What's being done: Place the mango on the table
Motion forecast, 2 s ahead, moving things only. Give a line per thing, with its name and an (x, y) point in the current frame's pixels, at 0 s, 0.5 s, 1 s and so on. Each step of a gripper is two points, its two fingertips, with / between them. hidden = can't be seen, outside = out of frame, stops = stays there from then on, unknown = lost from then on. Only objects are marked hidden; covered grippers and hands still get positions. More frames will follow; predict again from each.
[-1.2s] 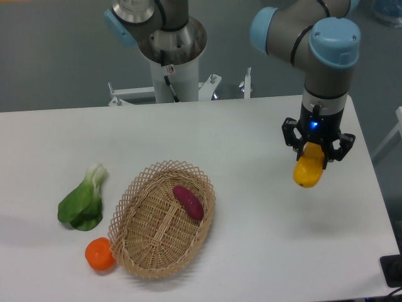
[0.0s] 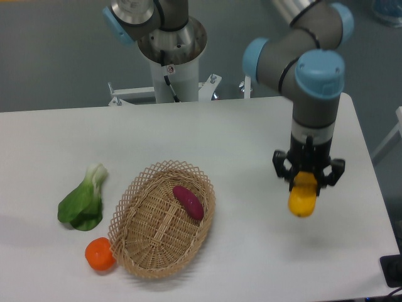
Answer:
yellow mango: (303, 194) (287, 220) (272, 246) (266, 249) (261, 252)
black robot gripper: (291, 187)/(318, 193) (276, 214)/(301, 218) (261, 240)/(285, 244) (253, 240)/(285, 246) (246, 240)/(284, 248)

